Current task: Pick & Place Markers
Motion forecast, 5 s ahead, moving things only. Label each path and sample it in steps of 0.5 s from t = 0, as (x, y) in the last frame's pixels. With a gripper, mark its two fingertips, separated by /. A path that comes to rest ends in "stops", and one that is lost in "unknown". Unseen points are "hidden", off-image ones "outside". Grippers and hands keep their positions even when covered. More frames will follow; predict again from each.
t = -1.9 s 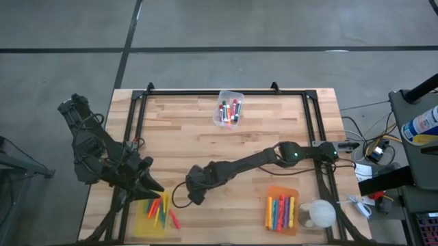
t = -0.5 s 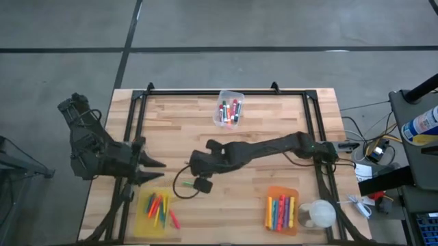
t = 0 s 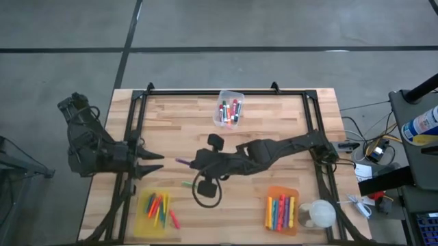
purple marker: (185, 163) (179, 165) (177, 165) (176, 164) (175, 163) (174, 164) (165, 170) (152, 191) hidden hidden (146, 214)
robot's left gripper: (163, 158)/(163, 165) (165, 157)/(164, 164) (170, 160)/(169, 169) (173, 159)/(173, 169) (173, 159)/(172, 167) (173, 162)/(173, 164) (164, 157)/(164, 159) (151, 180)/(152, 181) (152, 203)/(153, 203) (151, 205)/(152, 205) (147, 206)/(151, 209)
robot's right gripper: (192, 164)/(192, 162) (185, 167)/(186, 166) (184, 168)/(184, 166) (182, 167)/(182, 165) (181, 166)/(181, 164) (180, 165)/(180, 163) (181, 171)/(184, 156) (189, 161)/(193, 148) (193, 161)/(197, 148) stops

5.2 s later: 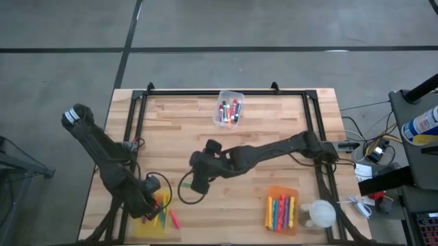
light green marker: (190, 184) hidden hidden hidden hidden hidden hidden (185, 177) (179, 175) stops
robot's left gripper: (150, 205)/(153, 209) (165, 186)/(166, 190) (165, 170)/(166, 175) (164, 168)/(164, 172) (164, 167)/(163, 171) (163, 172)/(162, 176) (165, 169)/(164, 177) (171, 167)/(171, 175) (174, 171)/(174, 178) (175, 172)/(175, 179) (175, 174)/(175, 177)
robot's right gripper: (192, 169)/(196, 158) (192, 183)/(194, 172) (193, 189)/(194, 179) (193, 189)/(194, 180) (197, 184)/(198, 182) (203, 181)/(203, 180) (202, 179)/(202, 178) (191, 179)/(191, 178) (186, 178)/(186, 177) stops

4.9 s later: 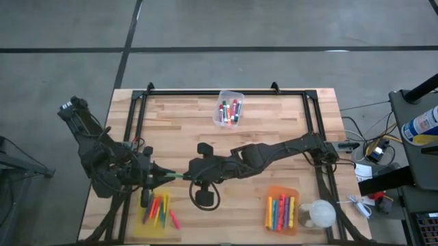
light green marker: (176, 175) (172, 180) (166, 187) hidden hidden hidden (151, 223) stops
robot's left gripper: (175, 174)/(175, 177) (173, 175)/(173, 177) (148, 199)/(148, 201) (143, 205)/(144, 207) (143, 211)/(144, 214) (144, 213)/(150, 217) (192, 207)/(197, 206) (201, 224)/(208, 224) (177, 220)/(185, 219) (174, 220)/(182, 219) (176, 223)/(184, 222)
robot's right gripper: (184, 177)/(184, 176) (183, 180)/(184, 172) (185, 182)/(186, 170) (190, 184)/(191, 174) (190, 186)/(192, 176) (211, 187)/(209, 177) (237, 178)/(234, 169) (257, 170)/(255, 161) (259, 168)/(257, 159) (256, 169)/(254, 159) (255, 169)/(253, 160)

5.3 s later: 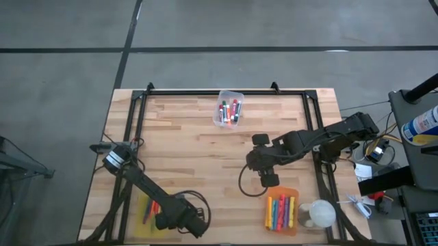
robot's left gripper: (177, 224)/(184, 223) (169, 218)/(176, 217) (171, 214)/(178, 213) (169, 215)/(176, 214) (173, 216)/(180, 215) (175, 222)/(183, 220) (167, 221)/(174, 220) (167, 222)/(174, 220) (177, 219)/(181, 218) (190, 214)/(191, 214) (174, 214)/(175, 214)

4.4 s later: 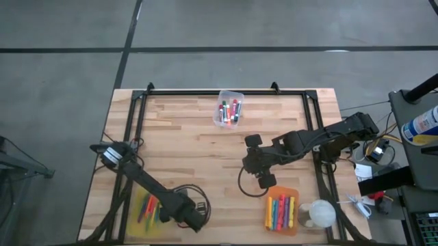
robot's left gripper: (185, 215)/(186, 215) (182, 214)/(183, 214) (149, 214)/(151, 214) (144, 209)/(148, 210) (180, 186)/(183, 186) (212, 157)/(212, 160) (182, 124)/(183, 127) (169, 128)/(170, 131) (160, 127)/(160, 130) (168, 136)/(169, 139) (169, 136)/(170, 139)
robot's right gripper: (248, 171)/(245, 161) (250, 169)/(247, 159) (247, 170)/(245, 160) (244, 169)/(242, 159) (243, 168)/(241, 158) (250, 171)/(244, 161) (256, 154)/(253, 143) (257, 159)/(254, 149) (272, 155)/(270, 145) stops

